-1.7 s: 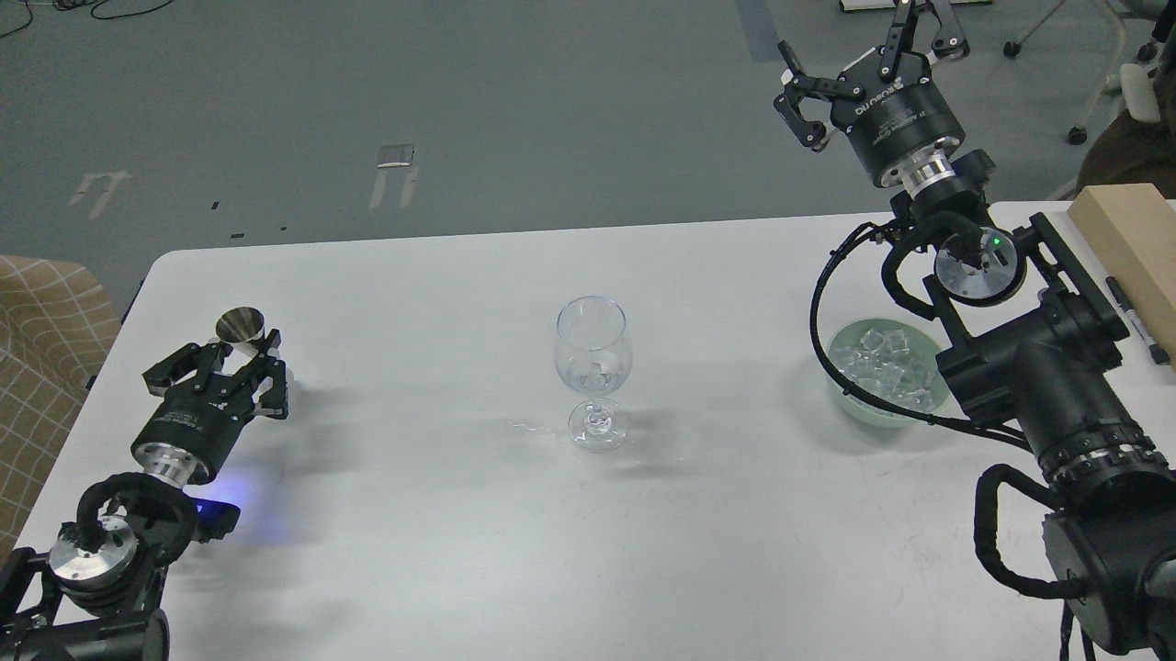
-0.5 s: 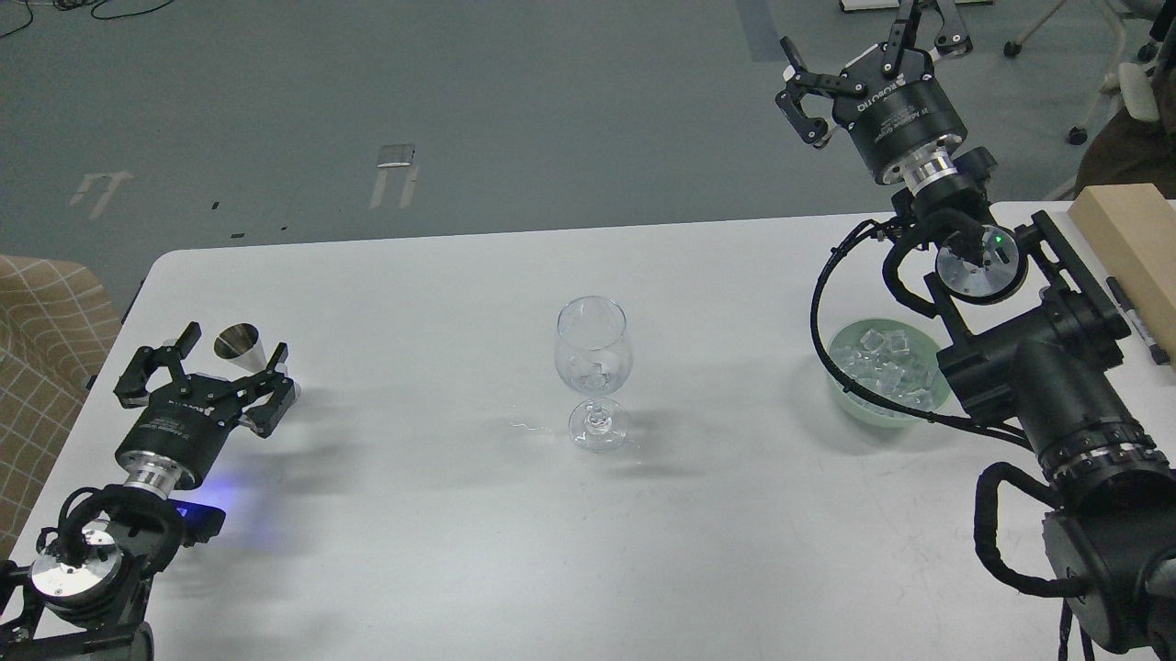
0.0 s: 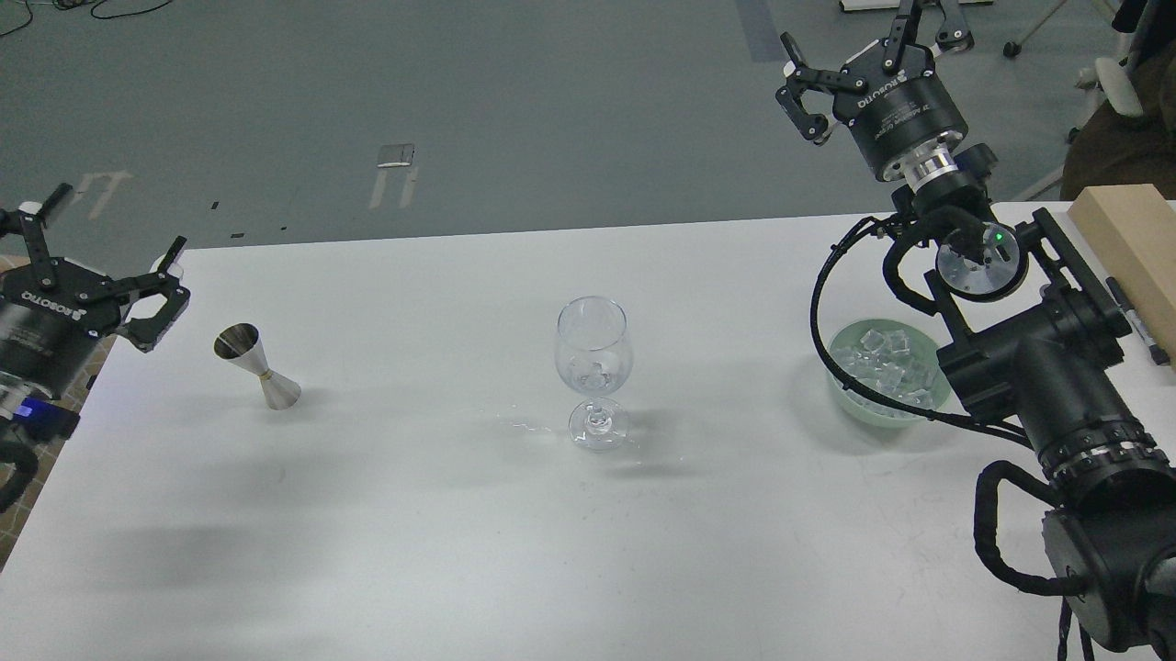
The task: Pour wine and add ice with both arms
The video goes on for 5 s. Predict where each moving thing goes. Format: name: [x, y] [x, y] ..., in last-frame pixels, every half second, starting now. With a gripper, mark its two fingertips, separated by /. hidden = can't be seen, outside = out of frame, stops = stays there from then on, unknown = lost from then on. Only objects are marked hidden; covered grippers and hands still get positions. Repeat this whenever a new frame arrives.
robot's left gripper: [68, 190]/[174, 238] outside/[161, 62] [210, 26]/[305, 104] [212, 21]/[307, 100] [209, 8]/[306, 89] outside/[304, 82] outside/[308, 80] stops
robot's right gripper: outside/[788, 36] outside/[785, 37] outside/[786, 34] outside/[733, 52] [841, 20]/[809, 111] [839, 172]/[883, 212] [900, 261]/[963, 279] [904, 309]/[963, 305] [885, 356]/[930, 349] [866, 362]/[910, 356] [862, 364]/[906, 358]

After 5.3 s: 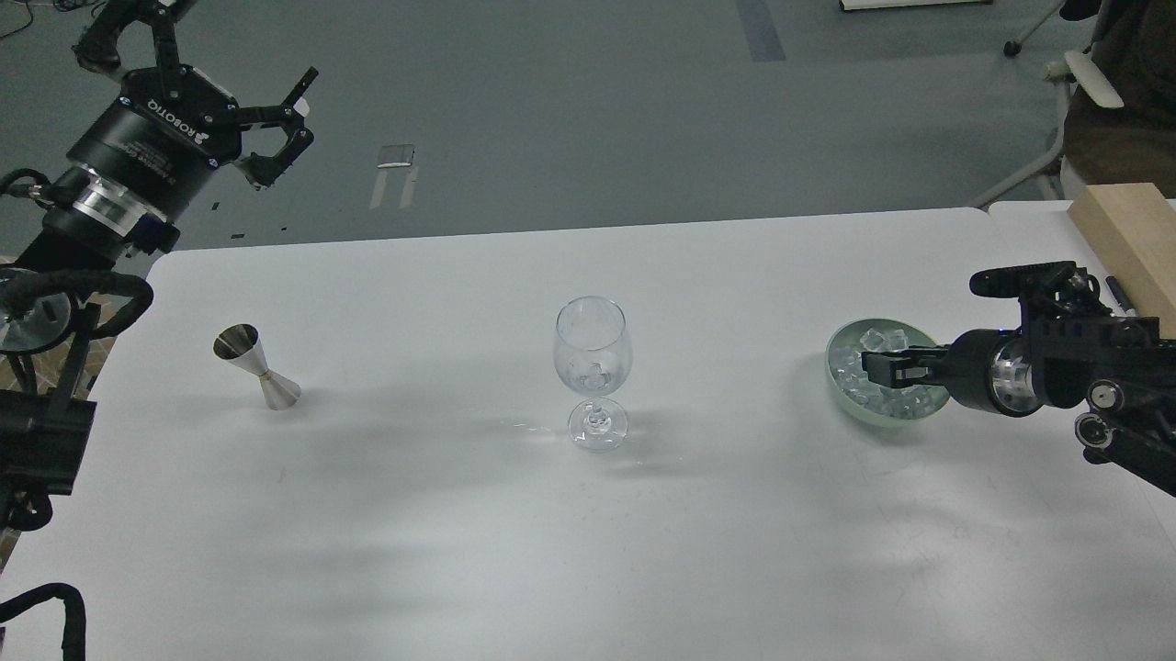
clear ice cube: [876, 375] [873, 375] [873, 378] [871, 375] [847, 285] [815, 185] [744, 142] [652, 131] [585, 158] [577, 189] [583, 231]
robot's left gripper: outside/[306, 67] outside/[306, 65] outside/[314, 61] outside/[318, 61] outside/[323, 62] outside/[322, 62] outside/[320, 60] outside/[321, 56] outside/[325, 44] outside/[312, 37] outside/[313, 38]
robot's right gripper: [864, 365]/[907, 360] [861, 369]/[894, 365] [876, 378]/[879, 377] [875, 372]/[875, 372] [868, 267]/[868, 267] [823, 164]/[823, 164] [744, 131]/[744, 131] [648, 112]/[648, 112] [575, 142]/[575, 142] [567, 173]/[567, 173] [579, 213]/[579, 213]

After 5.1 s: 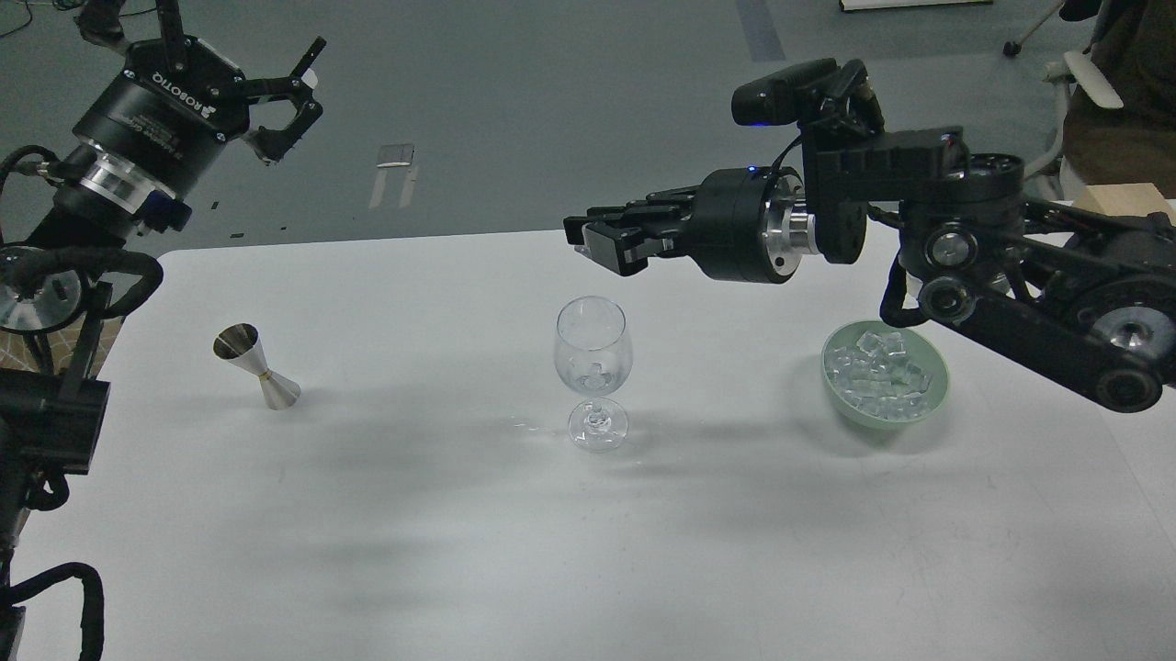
clear ice cube: [584, 246] [585, 274] [588, 297] [573, 318] [571, 314] [579, 336] [586, 359] [592, 376] stops
robot's right gripper: [579, 233]/[579, 233] [577, 274]/[577, 274] [580, 280]/[580, 280] [561, 300]/[561, 300] [560, 295]/[560, 295] [544, 299]/[574, 281] [527, 290]/[581, 260] [554, 135]/[618, 142] outside outside outside

